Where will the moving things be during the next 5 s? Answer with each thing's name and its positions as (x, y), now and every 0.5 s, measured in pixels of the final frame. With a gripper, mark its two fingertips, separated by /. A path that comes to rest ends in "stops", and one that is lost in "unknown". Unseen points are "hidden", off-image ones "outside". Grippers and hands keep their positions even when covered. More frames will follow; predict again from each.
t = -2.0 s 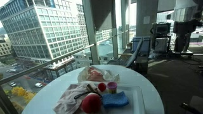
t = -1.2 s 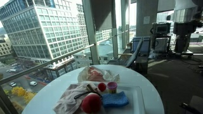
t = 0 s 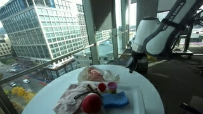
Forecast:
white plastic bag with red print: (98, 75) (98, 75) (98, 75) (98, 75) (101, 75) (113, 76) (124, 78) (134, 80) stops
gripper: (134, 65)/(131, 72) (115, 66)/(111, 73) (111, 73)/(105, 79) (108, 74)/(104, 79) (111, 74)/(110, 75) (120, 72)/(119, 73) (134, 70)/(133, 71) (146, 71)/(145, 74) (139, 65)/(134, 72) (120, 61)/(112, 67) (110, 69)/(101, 73)

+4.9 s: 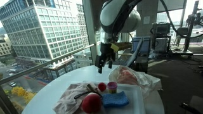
small red toy fruit: (102, 87) (102, 87) (102, 87) (102, 87) (103, 85) (111, 84) (105, 85) stops
gripper: (110, 68)/(101, 73) (111, 72)/(103, 77) (109, 78)/(103, 84) (104, 84)/(100, 91) (101, 84)/(99, 89) (105, 73)/(105, 73) (113, 71)/(111, 73) (106, 69)/(98, 73) (110, 77)/(102, 82) (111, 81)/(104, 88) (108, 82)/(102, 90)

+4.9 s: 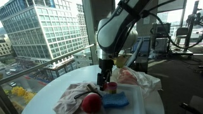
small red toy fruit: (104, 85) (104, 84) (108, 77) (119, 69) (124, 78) (130, 84) (135, 85) stops
gripper: (108, 82)/(103, 90) (104, 82)/(102, 88) (108, 76)/(105, 80) (121, 67)/(118, 71) (131, 76)/(128, 80) (127, 70)/(121, 77) (110, 64)/(102, 69) (113, 65)/(107, 71) (117, 70)/(113, 76) (117, 78)/(115, 86) (114, 84)/(112, 93)

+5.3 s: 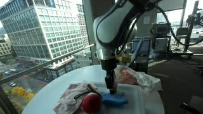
yellow tub with pink lid: (113, 87) (113, 76) (120, 71) (129, 76) (131, 82) hidden hidden hidden hidden hidden hidden
blue sponge: (115, 99) (114, 99) (114, 99) (114, 99) (114, 99) (114, 99) (114, 99) (114, 99) (113, 98) (112, 96) (113, 90)
gripper: (114, 86)/(113, 93) (113, 78)/(111, 82) (123, 68)/(120, 71) (131, 77)/(129, 80) (131, 77)/(127, 83) (122, 65)/(116, 71) (115, 73)/(110, 80) (118, 80)/(117, 88) (113, 89)/(113, 100) (111, 91)/(112, 100) (112, 90)/(111, 92)

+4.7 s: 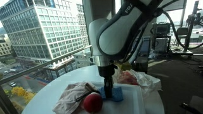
blue sponge: (111, 94) (114, 88) (117, 78) (123, 70) (129, 73) (130, 79) (128, 82) (127, 83) stops
gripper: (111, 91)/(111, 98) (113, 87)/(113, 88) (117, 78)/(116, 79) (123, 64)/(123, 65) (130, 73)/(130, 74) (131, 76)/(130, 77) (127, 72)/(124, 77) (116, 66)/(110, 74) (96, 77)/(88, 85) (94, 77)/(85, 84) (102, 81)/(97, 91)

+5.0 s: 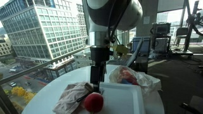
red plush radish with green leaves: (94, 107) (94, 108) (94, 107) (91, 97) (90, 70) (95, 53) (112, 54) (121, 64) (131, 74) (127, 77) (127, 78)
utensil with wooden handle and black loop: (89, 91) (89, 91) (89, 92) hidden (100, 67) (107, 53) (122, 53) (132, 64) (141, 74) (134, 78) (134, 79)
pale pink cloth: (75, 98) (75, 98) (75, 98) (78, 94) (79, 93) stops
gripper: (102, 81)/(97, 91) (97, 91)/(93, 104) (96, 96)/(94, 102) (96, 82)/(95, 84) (97, 58)/(95, 59) (103, 43)/(101, 43) (118, 44)/(116, 44) (129, 57)/(127, 57) (135, 67)/(133, 68) (129, 72)/(128, 73) (127, 71)/(125, 72)

